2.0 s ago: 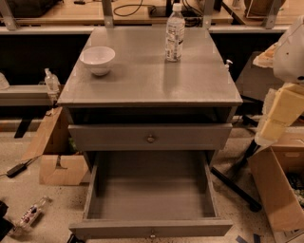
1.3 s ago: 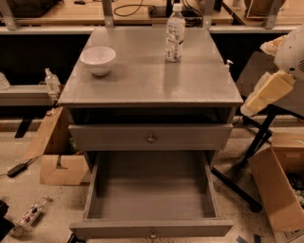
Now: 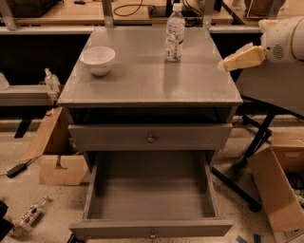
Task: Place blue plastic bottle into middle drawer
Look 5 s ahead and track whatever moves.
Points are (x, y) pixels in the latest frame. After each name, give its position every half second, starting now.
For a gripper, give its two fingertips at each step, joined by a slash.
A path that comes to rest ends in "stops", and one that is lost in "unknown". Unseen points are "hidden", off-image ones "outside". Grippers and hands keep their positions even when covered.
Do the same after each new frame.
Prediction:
clear plastic bottle with white cap: (175, 35) (175, 35) (175, 35) (175, 35) (175, 35) (175, 35) (176, 34) (175, 33) (171, 34) (183, 16) (212, 0)
robot gripper with yellow fingers: (220, 67)/(259, 23) (206, 65)/(244, 30) (188, 61)/(224, 33) (171, 56)/(204, 34) (164, 50)/(195, 31) (161, 43)/(190, 27) (163, 37)/(177, 29) (165, 35)/(174, 30) (160, 36)/(169, 31) (171, 19)/(180, 14) outside

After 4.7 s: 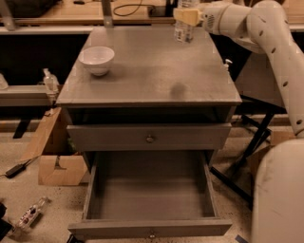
clear plastic bottle with white cap: (187, 10) (211, 3) (210, 11) (213, 76) (207, 102) (196, 117) (179, 138) (173, 149) (158, 160) (142, 173) (137, 178)
robot gripper with yellow fingers: (174, 13)/(183, 8) outside (194, 13)/(205, 5) (196, 83)/(208, 72) (191, 108)/(203, 96) (181, 121)/(192, 109) (166, 142)/(176, 130) (161, 154)/(171, 141) (148, 166)/(157, 152) (133, 179)/(141, 165) (128, 184)/(136, 170)

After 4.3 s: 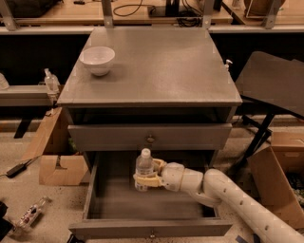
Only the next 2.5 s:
clear plastic bottle with white cap: (144, 171) (139, 176) (134, 181) (130, 184) stops
robot gripper with yellow fingers: (134, 177)/(143, 163) (130, 183)/(138, 168) (126, 188)/(133, 173) (123, 192)/(130, 176) (123, 192)/(132, 173) (123, 192)/(134, 171)

